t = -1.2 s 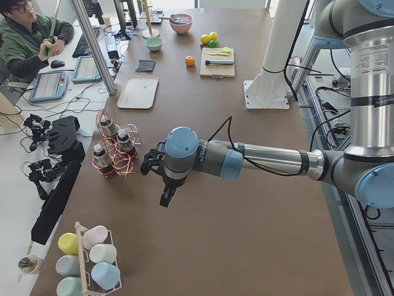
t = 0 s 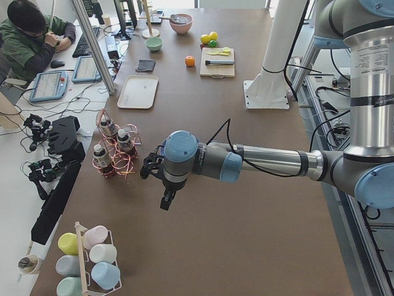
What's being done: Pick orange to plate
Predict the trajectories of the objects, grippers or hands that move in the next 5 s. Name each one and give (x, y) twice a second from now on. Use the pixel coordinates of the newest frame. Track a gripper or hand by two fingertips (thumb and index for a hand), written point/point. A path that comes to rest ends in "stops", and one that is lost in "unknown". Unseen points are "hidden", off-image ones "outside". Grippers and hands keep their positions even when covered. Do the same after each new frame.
metal rod with green handle: (52, 18) (56, 17) (59, 15) (63, 14) stops
hand on the left: (54, 34)/(58, 38) outside outside outside outside (60, 43)/(65, 45) stops
hand on the right: (59, 40)/(55, 47) (61, 40)/(57, 47) (64, 40)/(60, 48) (66, 41)/(62, 48) stops

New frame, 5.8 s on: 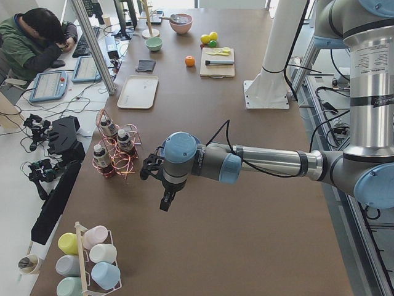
blue plate: (181, 151) (181, 151) (181, 151) (181, 151) (181, 151) (181, 151) (181, 151) (182, 148) (182, 141) (182, 121) (181, 100)
robot's left gripper: (166, 207)/(176, 186) (161, 198)/(172, 178) (154, 185)/(165, 167) (162, 164)/(169, 147) (169, 167)/(173, 150) (174, 172)/(177, 156) (176, 172)/(180, 156) (177, 169)/(179, 160) (176, 162)/(176, 161) (171, 140)/(171, 139) (175, 113)/(175, 113)
robot's right gripper: (194, 5)/(194, 1) (194, 4)/(193, 0) (191, 5)/(190, 1) (183, 13)/(184, 9) (181, 23)/(182, 19) (180, 26)/(182, 22) (179, 27)/(181, 23) (178, 27)/(180, 24) (178, 28)/(180, 24) (177, 28)/(179, 24) (177, 37)/(178, 33)

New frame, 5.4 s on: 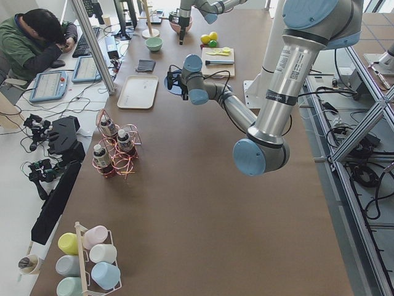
blue plate: (181, 83) (191, 85) (201, 87) (206, 88) stops
orange fruit: hidden hidden (190, 61) (190, 61) (190, 61) (190, 61) (189, 59) (195, 66) (202, 73) (204, 79) (204, 84)
robot's left gripper: (183, 97)/(183, 96) (198, 93)/(198, 92) (206, 100)/(206, 100) (207, 101)/(207, 97) (200, 101)/(200, 89) (198, 100)/(198, 88) (195, 100)/(196, 87) (178, 102)/(182, 90) (166, 112)/(172, 100) (163, 126)/(168, 114) (160, 134)/(166, 120)
robot's right gripper: (181, 49)/(183, 44) (186, 58)/(187, 53) (187, 61)/(188, 55) (187, 63)/(187, 57) (186, 65)/(187, 59) (188, 68)/(189, 62) (188, 67)/(188, 62) (188, 65)/(189, 60) (198, 79)/(199, 73) (202, 87)/(203, 80) (203, 94)/(203, 88)

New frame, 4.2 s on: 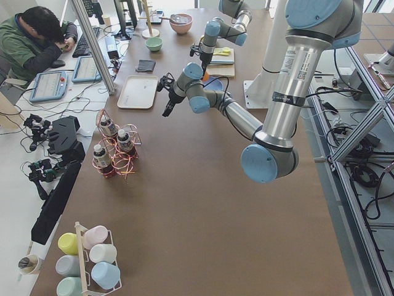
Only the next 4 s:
orange fruit: (204, 76) (204, 81) (204, 86) stops
metal rod with green handle: (63, 14) (64, 17) (65, 21) (65, 22) (66, 23) (66, 24) stops
robot's left gripper: (164, 116)/(169, 105) (163, 129)/(168, 116) (159, 135)/(165, 122) (158, 137)/(164, 123) (161, 144)/(167, 128) (164, 167)/(171, 148) (164, 194)/(173, 174) (156, 201)/(167, 181) (158, 207)/(168, 186)
robot's right gripper: (201, 82)/(202, 76) (202, 89)/(203, 83) (203, 95)/(203, 88) (202, 85)/(203, 77) (195, 56)/(197, 49) (187, 31)/(187, 24) (189, 15)/(187, 9) (196, 6)/(195, 1) (199, 6)/(198, 1)

